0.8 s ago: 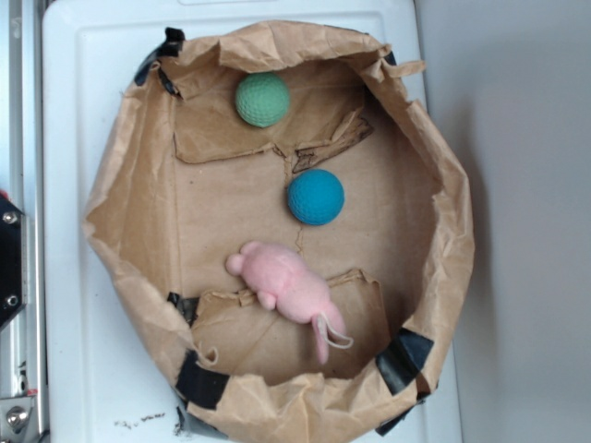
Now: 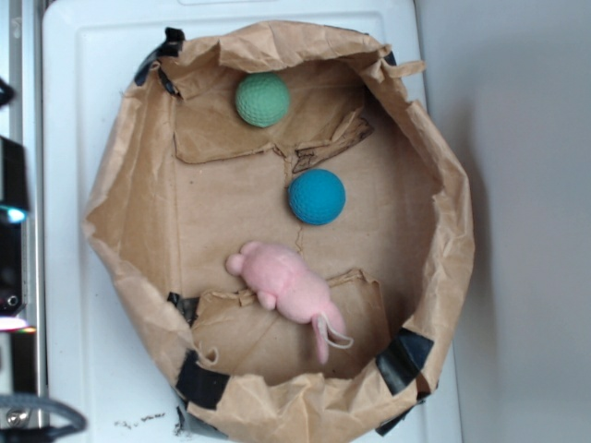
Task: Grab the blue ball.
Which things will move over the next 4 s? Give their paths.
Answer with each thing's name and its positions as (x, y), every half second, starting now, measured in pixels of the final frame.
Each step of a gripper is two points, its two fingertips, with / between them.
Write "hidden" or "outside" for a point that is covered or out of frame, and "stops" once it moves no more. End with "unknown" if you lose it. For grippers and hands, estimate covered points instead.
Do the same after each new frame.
black robot gripper: outside (73, 206)/(79, 311) (185, 198)/(189, 309) (284, 198)/(284, 305) (295, 198)/(295, 305) (314, 153)/(314, 260) (331, 120)/(331, 220) (330, 114)/(330, 203) (326, 115)/(340, 198)

